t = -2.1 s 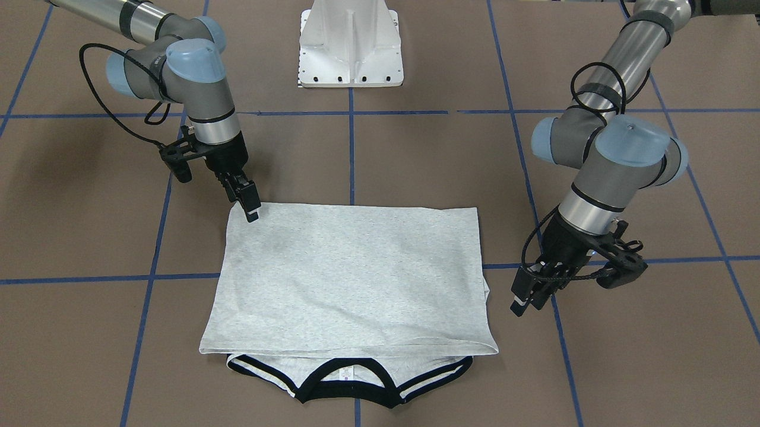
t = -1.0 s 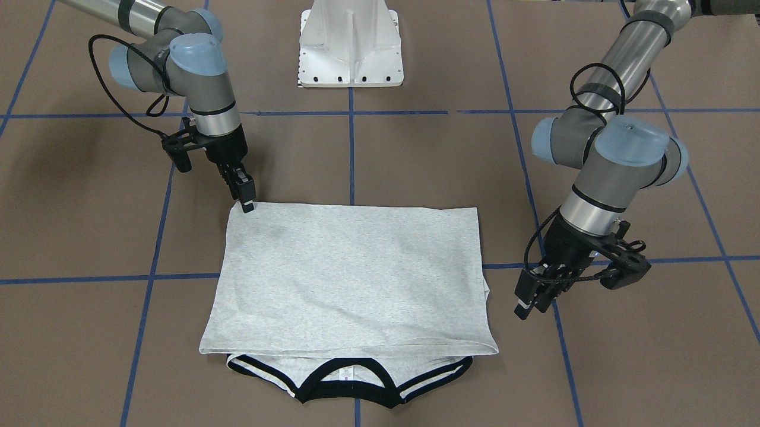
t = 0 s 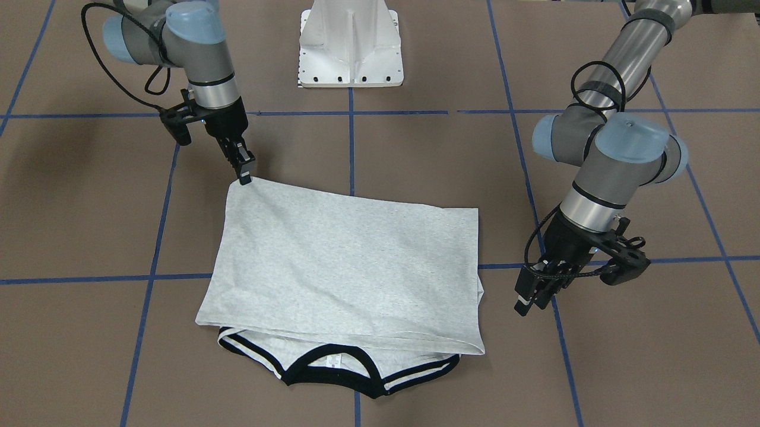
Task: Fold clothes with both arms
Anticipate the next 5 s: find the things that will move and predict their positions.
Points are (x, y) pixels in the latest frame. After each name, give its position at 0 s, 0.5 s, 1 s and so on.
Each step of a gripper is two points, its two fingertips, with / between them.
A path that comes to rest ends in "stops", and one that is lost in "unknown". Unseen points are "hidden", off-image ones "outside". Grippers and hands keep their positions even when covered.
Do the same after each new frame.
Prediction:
grey shirt with black trim: (344, 283) (331, 242) (318, 201) (305, 160) (303, 154) (303, 154) (309, 165) (321, 185) (332, 204) (342, 222) (348, 234)
robot's left gripper: (538, 307)/(519, 313) (496, 272)/(475, 275) (463, 207)/(435, 210) (445, 163)/(420, 173) (445, 154)/(422, 165) (442, 150)/(420, 160) (437, 153)/(425, 159) (437, 167)/(436, 167) (446, 230)/(445, 231) (442, 308)/(441, 309) (446, 310)/(430, 316)
robot's right gripper: (246, 184)/(246, 183) (267, 93)/(266, 93) (269, 37)/(261, 30) (272, 70)/(248, 49) (271, 118)/(247, 95) (271, 127)/(246, 104) (281, 124)/(256, 102) (289, 123)/(263, 101) (291, 122)/(265, 101) (290, 125)/(265, 105) (291, 129)/(265, 109)

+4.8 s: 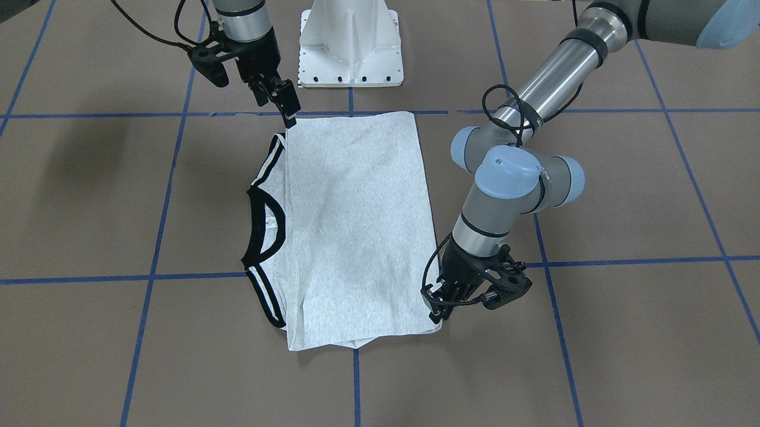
robot's left gripper: (442, 318)/(433, 321) (462, 274)/(431, 280) (471, 258)/(438, 263) (472, 258)/(439, 264) (473, 259)/(440, 265) (479, 259)/(446, 265) (479, 254)/(447, 261) (444, 178)/(417, 181) (424, 132)/(400, 137) (420, 121)/(398, 128) (417, 119)/(397, 126)
robot's right gripper: (291, 127)/(265, 107) (295, 136)/(268, 118) (304, 144)/(280, 126) (304, 143)/(280, 125) (299, 141)/(278, 124) (294, 140)/(284, 132) (291, 135)/(290, 134) stops

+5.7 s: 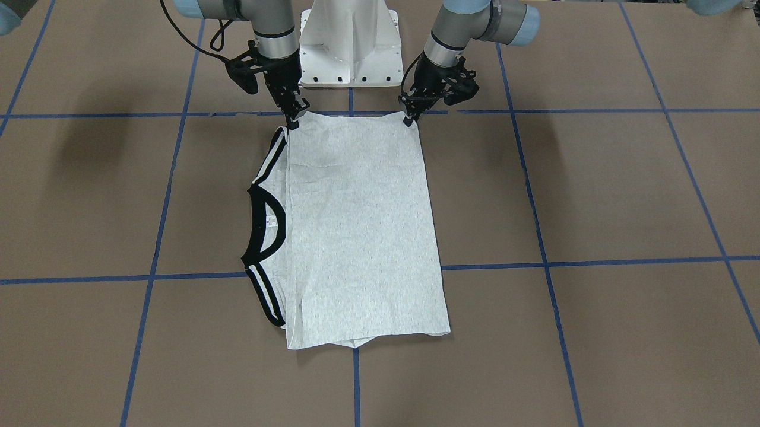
grey shirt with black trim: (348, 232) (346, 222) (343, 211) (343, 216) (344, 240) (345, 253) (346, 263) (347, 270) stops
robot's left gripper: (411, 125)/(404, 127) (402, 115)/(401, 115) (396, 90)/(395, 90) (406, 126)/(405, 127) (426, 188)/(424, 188) (429, 244)/(427, 244) (464, 297)/(451, 301) (500, 310)/(468, 320) (569, 287)/(532, 286) (710, 258)/(665, 245) outside
robot's right gripper: (294, 129)/(293, 128) (292, 127)/(291, 126) (285, 103)/(284, 102) (280, 136)/(279, 135) (278, 193)/(277, 192) (284, 245)/(283, 244) (274, 314)/(256, 301) (220, 358)/(176, 333) (118, 330)/(67, 317) outside outside

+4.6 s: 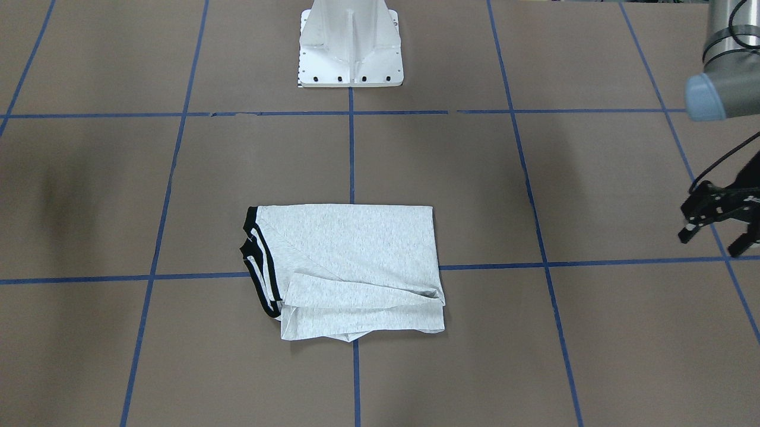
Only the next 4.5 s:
robot's left gripper: (727, 255)/(681, 242) outside outside outside outside outside outside stops

